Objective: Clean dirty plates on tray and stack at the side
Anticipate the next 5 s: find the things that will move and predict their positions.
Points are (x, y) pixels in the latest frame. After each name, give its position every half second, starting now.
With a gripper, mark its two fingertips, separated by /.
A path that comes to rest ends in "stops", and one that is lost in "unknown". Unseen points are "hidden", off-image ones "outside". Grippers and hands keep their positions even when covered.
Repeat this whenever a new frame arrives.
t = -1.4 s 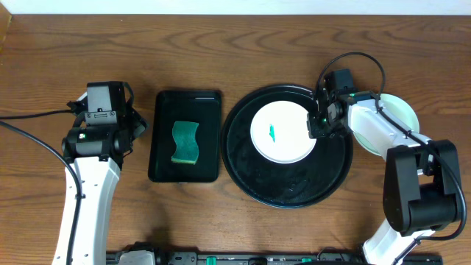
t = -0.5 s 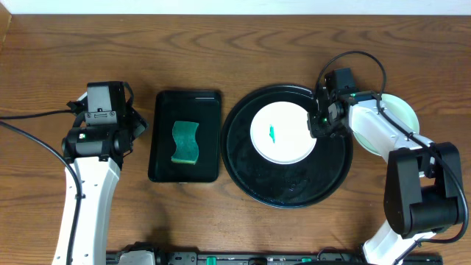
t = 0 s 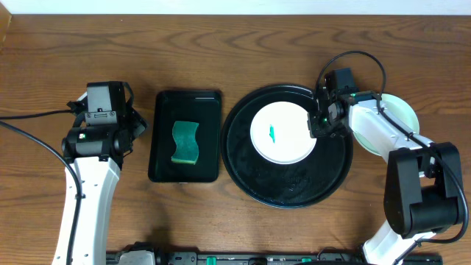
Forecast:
robot's left gripper: (105, 140)/(130, 119) (105, 140)/(130, 119) (105, 139)/(130, 118) (113, 158)/(138, 140) (154, 150)/(179, 144) (167, 147)/(182, 145) (167, 144)/(181, 141) (174, 140)/(189, 138) (174, 139)/(188, 137) (177, 140)/(193, 138) (178, 142)/(194, 139)

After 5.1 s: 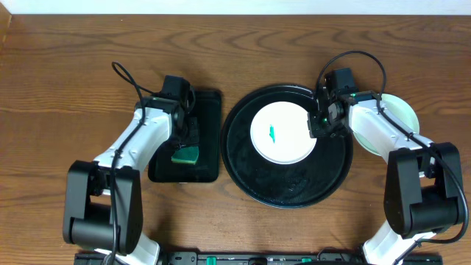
green sponge: (185, 142) (186, 142) (186, 143) (187, 142) (181, 132) (173, 121) (173, 121) (173, 122) (174, 123) (176, 127) (177, 126)
white plate: (283, 132) (283, 132) (283, 132) (283, 132) (283, 132) (283, 132) (283, 133) (282, 134) (279, 135) (274, 137) (274, 137)
robot's left gripper: (179, 142)/(194, 140) (177, 144)/(193, 142) (179, 144)/(193, 143) (188, 144)/(189, 144) (178, 126)/(180, 126) (171, 121)/(173, 121) (171, 122)/(173, 121) (171, 121)/(173, 121) (172, 122)/(174, 122) (174, 124)/(176, 124) (176, 124)/(178, 124)
robot's right gripper: (315, 129)/(315, 129) (315, 129)/(315, 129) (315, 129)/(315, 129) (315, 129)/(315, 129) (315, 129)/(315, 129) (315, 129)/(315, 129) (314, 129)/(314, 129) (314, 130)/(314, 130) (309, 132)/(309, 132) (304, 132)/(304, 132) (302, 129)/(305, 129)

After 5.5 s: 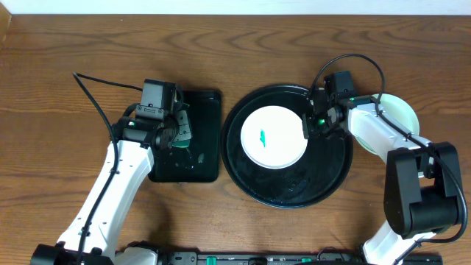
green sponge: (177, 126) (177, 126) (180, 125) (191, 121) (230, 124) (247, 128) (248, 130) (244, 128) (247, 130) (250, 134) (250, 136)
white plate: (274, 137) (275, 137) (269, 140) (266, 142) stops
robot's left gripper: (176, 124)/(178, 124) (176, 124)/(178, 124) (176, 127)/(178, 127) (189, 120)/(191, 119) (236, 122)/(238, 122) (248, 128)/(250, 128) (248, 128)/(250, 128) (242, 133)/(244, 133) (245, 122)/(247, 122) (250, 130)/(252, 130) (251, 134)/(252, 133)
robot's right gripper: (304, 130)/(304, 130) (307, 129)/(307, 129) (298, 137)/(298, 137) stops

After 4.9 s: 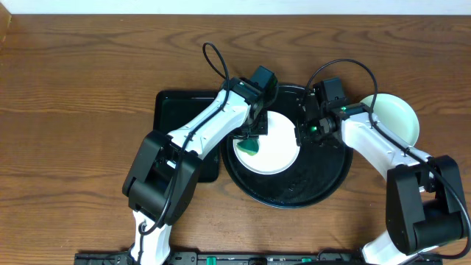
robot's left gripper: (250, 134)/(252, 134) (252, 132)/(254, 132) (252, 131)/(254, 131) (252, 133)/(253, 133) (252, 133)/(253, 133) (252, 133)/(253, 133) (251, 132)/(253, 132) (252, 135)/(254, 136) (255, 136)/(257, 136) (258, 137)/(260, 137) (256, 121)/(258, 120)

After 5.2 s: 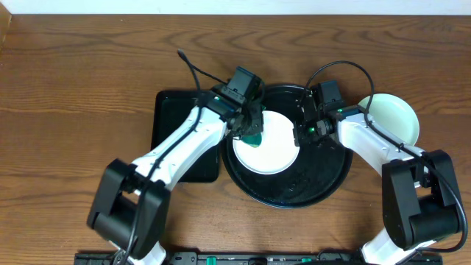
green sponge: (252, 127) (247, 136) (250, 137) (256, 139) (263, 140) (261, 137) (258, 134) (254, 138) (262, 141) (275, 146) (263, 139)
robot's left gripper: (252, 125)/(254, 125) (246, 135)/(248, 134) (251, 136)/(253, 136) (255, 137)/(256, 137) (269, 141)/(271, 141) (279, 147)/(281, 147) (262, 133)/(264, 133) (251, 137)/(253, 137) (264, 141)/(266, 141) (277, 146)/(279, 146) (262, 129)/(264, 129)

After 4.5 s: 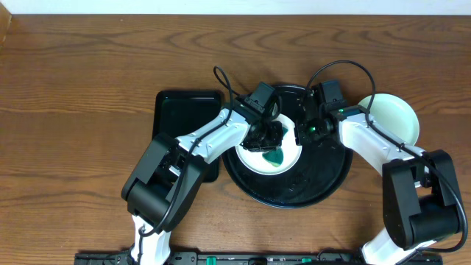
green sponge: (275, 146) (263, 139) (253, 135) (255, 139) (269, 142) (261, 141) (253, 139) (251, 139) (270, 143) (243, 126) (194, 126)
robot's left gripper: (277, 146)/(279, 146) (262, 129)/(264, 129) (248, 133)/(250, 133) (253, 137)/(254, 137) (278, 143)/(280, 143) (274, 140)/(276, 139) (246, 136)/(248, 136) (251, 138)/(253, 138) (274, 143)/(276, 143) (250, 125)/(252, 124) (177, 123)/(178, 122)

